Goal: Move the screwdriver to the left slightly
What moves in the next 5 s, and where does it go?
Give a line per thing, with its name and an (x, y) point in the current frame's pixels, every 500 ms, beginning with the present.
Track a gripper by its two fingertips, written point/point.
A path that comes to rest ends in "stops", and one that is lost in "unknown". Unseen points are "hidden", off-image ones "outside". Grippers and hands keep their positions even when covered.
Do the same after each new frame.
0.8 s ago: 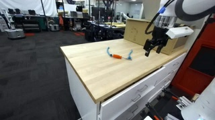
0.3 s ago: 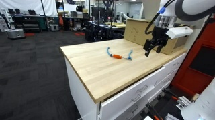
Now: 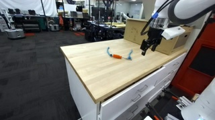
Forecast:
black robot gripper: (143, 55)/(153, 51) (136, 52)/(142, 48) (131, 48)/(133, 44) (129, 48)/(129, 44) (126, 50)/(125, 45) (122, 52)/(121, 48) (121, 53)/(121, 48) (120, 54)/(120, 49) (119, 56)/(120, 52) (118, 59)/(119, 54) (118, 59)/(119, 56)

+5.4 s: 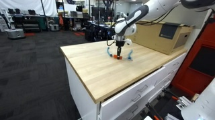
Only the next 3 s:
orange-handled screwdriver: (121, 58) (119, 59) (113, 61) (108, 64) (107, 65) stops
black robot gripper: (118, 59)/(119, 57) (116, 61)/(116, 59) (109, 63)/(110, 61) (105, 66)/(105, 63) (105, 67)/(105, 64) (105, 65)/(105, 62) (105, 65)/(105, 61)

